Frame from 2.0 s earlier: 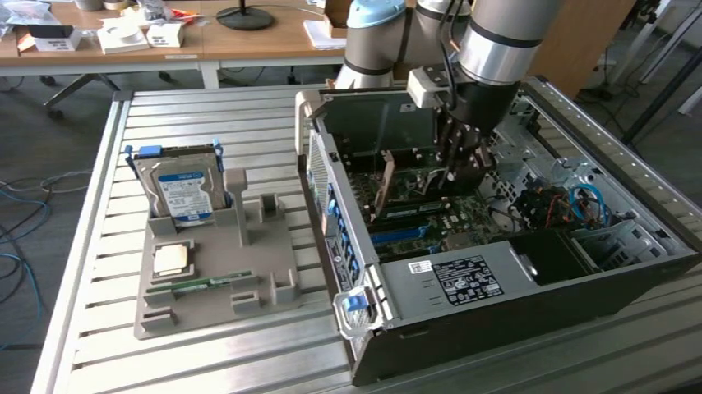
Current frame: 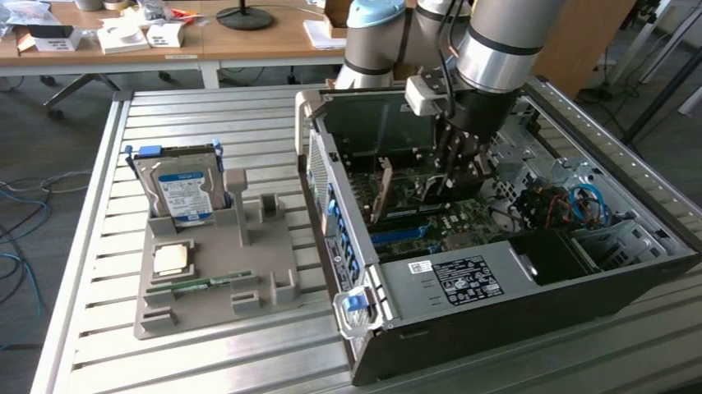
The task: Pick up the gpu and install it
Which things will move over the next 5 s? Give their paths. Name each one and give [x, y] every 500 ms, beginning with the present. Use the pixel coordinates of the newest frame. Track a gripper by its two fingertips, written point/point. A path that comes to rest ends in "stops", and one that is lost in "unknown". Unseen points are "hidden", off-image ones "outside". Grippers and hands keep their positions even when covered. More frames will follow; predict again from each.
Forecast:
graphics card with metal bracket: [428, 190] [426, 193] [424, 195] [421, 197] [420, 200] [419, 201] [417, 201] [415, 201] stops
black robot gripper: [448, 190]/[445, 183] [445, 193]/[443, 185] [443, 195]/[441, 187] [441, 197]/[439, 189] [440, 200]/[438, 192] [439, 201]/[436, 193] [437, 201]/[434, 194] [435, 201]/[433, 194] stops

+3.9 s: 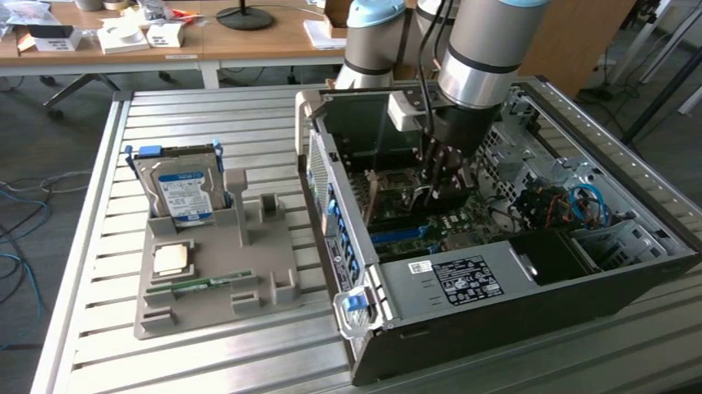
graphics card with metal bracket: [415, 202] [413, 204] [412, 205] [411, 207] [411, 208] [410, 209] [408, 210] stops
black robot gripper: [434, 202]/[432, 195] [433, 204]/[431, 196] [432, 205]/[430, 198] [431, 207]/[429, 199] [430, 208]/[428, 201] [429, 209]/[427, 201] [427, 210]/[425, 202] stops

